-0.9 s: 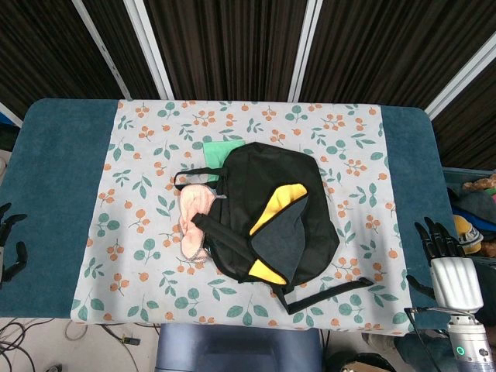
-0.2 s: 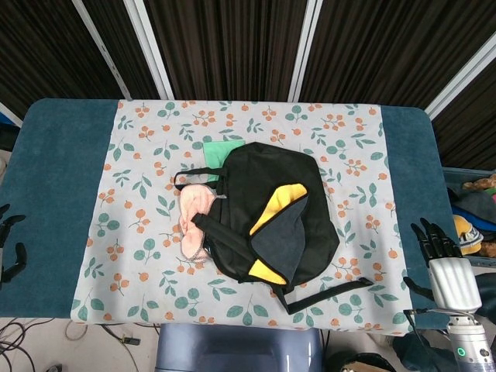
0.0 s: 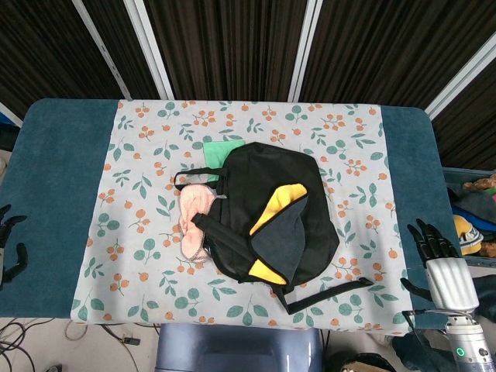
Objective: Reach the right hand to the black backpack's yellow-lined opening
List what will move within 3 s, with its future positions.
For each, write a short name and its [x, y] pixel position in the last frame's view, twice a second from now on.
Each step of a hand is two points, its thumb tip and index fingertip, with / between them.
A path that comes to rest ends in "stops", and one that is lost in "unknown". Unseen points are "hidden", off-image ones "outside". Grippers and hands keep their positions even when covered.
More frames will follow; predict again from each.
right robot hand: [401, 279]/[408, 226] [379, 277]/[373, 222] [331, 260]/[307, 213] [295, 251]/[273, 212] [288, 249]/[265, 216] [285, 239]/[277, 229] [292, 235]/[285, 227]

